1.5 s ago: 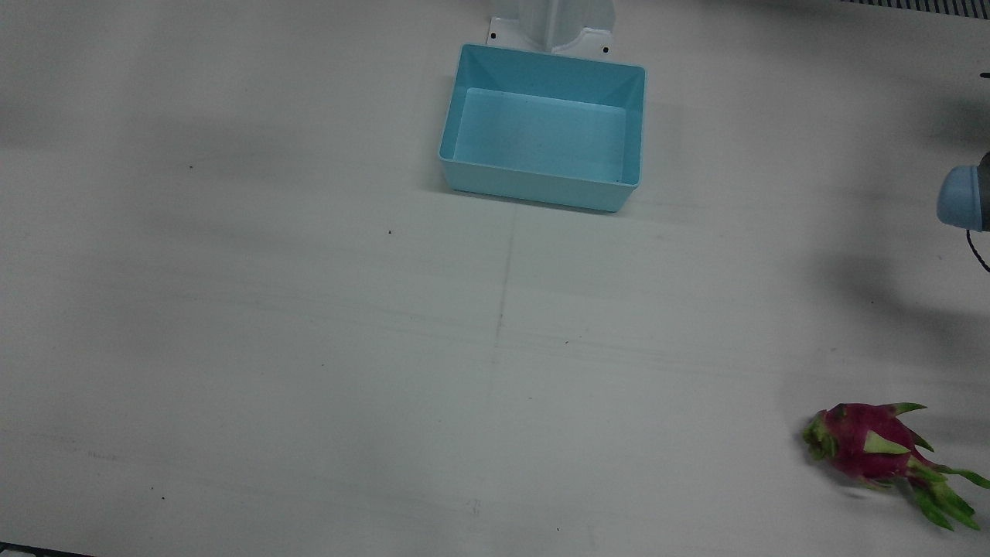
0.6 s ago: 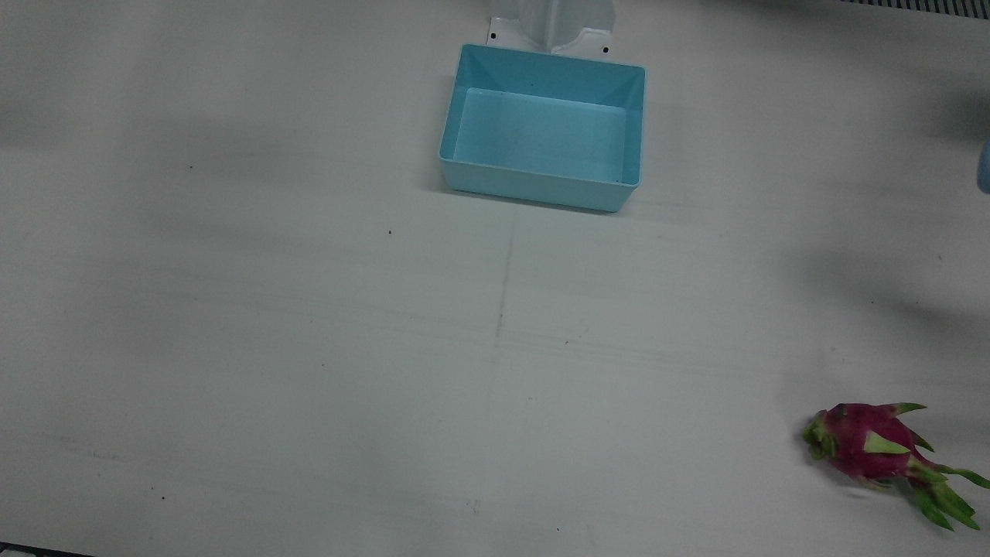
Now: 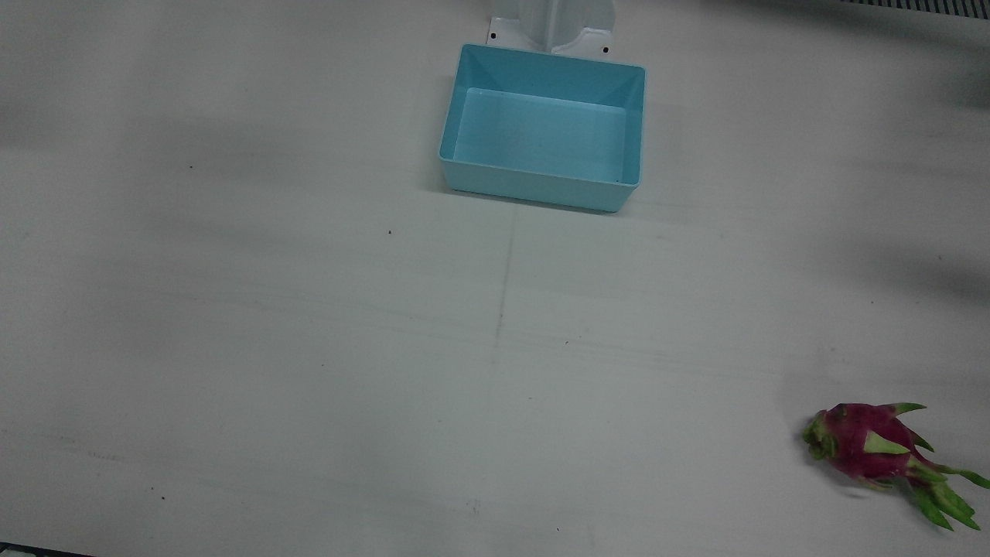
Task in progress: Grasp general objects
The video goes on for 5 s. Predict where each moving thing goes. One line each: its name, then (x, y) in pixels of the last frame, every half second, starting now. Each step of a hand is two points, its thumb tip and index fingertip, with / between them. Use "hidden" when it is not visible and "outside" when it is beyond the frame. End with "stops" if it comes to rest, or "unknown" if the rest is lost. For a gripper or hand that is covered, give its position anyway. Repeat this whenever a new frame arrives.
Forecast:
five-fingered robot hand: outside outside outside outside (904, 329)/(945, 502) (888, 346)/(923, 512) (872, 363)/(900, 522) (856, 371)/(876, 523) (838, 374)/(851, 517) (840, 381)/(854, 515) (841, 384)/(857, 506)

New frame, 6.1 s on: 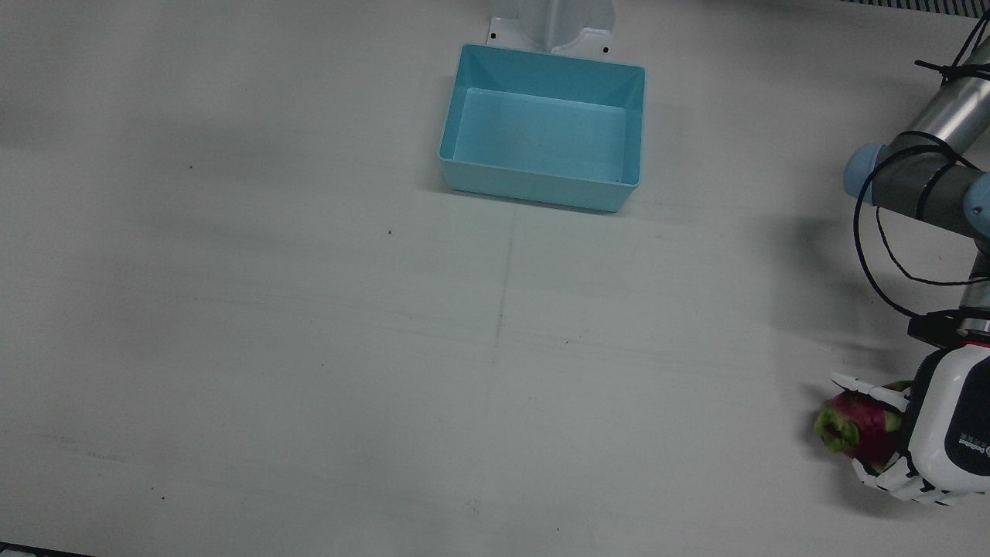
pink dragon fruit: (876, 432) (873, 434) (871, 437) (869, 438) (868, 439) (867, 439) (866, 438) (862, 439) (854, 441) (847, 443) (832, 438)
five-fingered robot hand: (835, 378)/(855, 464) (859, 368)/(882, 472) (875, 361)/(901, 478) (874, 365)/(897, 476) (873, 368)/(894, 474) (869, 374)/(892, 484) (862, 381)/(890, 502) (855, 386)/(885, 514) (844, 387)/(872, 514) (834, 388)/(859, 514) (813, 384)/(840, 494)

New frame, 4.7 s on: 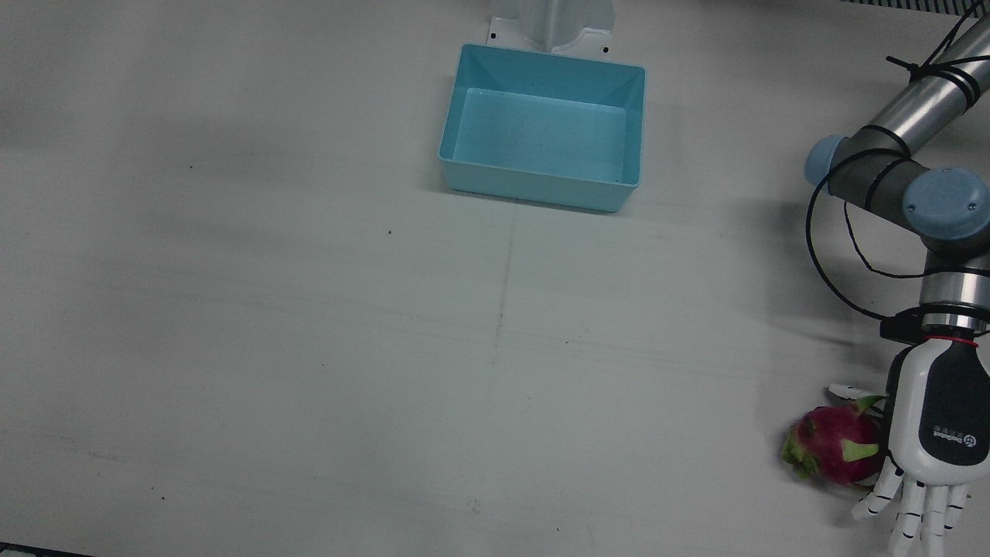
pink dragon fruit: (845, 444) (826, 435) (828, 430) (848, 429) (861, 418) (869, 401) (876, 383) (804, 321) (720, 252) (650, 190) (645, 163)
five-fingered robot hand: (831, 388)/(855, 514) (804, 382)/(832, 484) (800, 378)/(835, 470) (815, 377)/(861, 469) (827, 363)/(871, 462) (837, 339)/(870, 449) (846, 316)/(868, 436) (794, 261)/(788, 369) (732, 202)/(697, 294) (680, 149)/(620, 227) (678, 126)/(611, 199)

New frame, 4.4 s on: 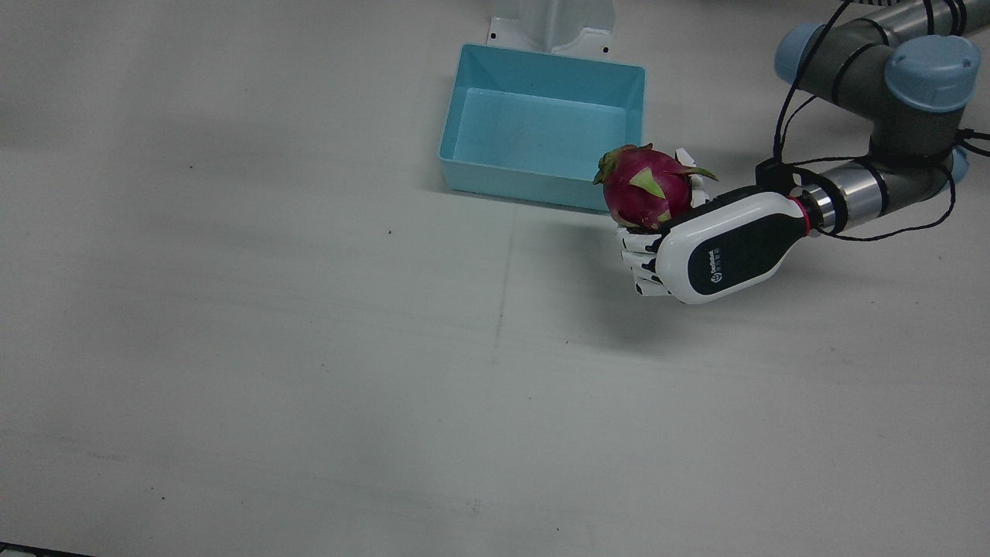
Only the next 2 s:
pink dragon fruit: (651, 195) (646, 168) (640, 144) (634, 125) (627, 105)
five-fingered robot hand: (681, 153)/(622, 232) (679, 130)/(612, 204) (674, 110)/(604, 179) (669, 93)/(598, 158) (663, 77)/(591, 137)

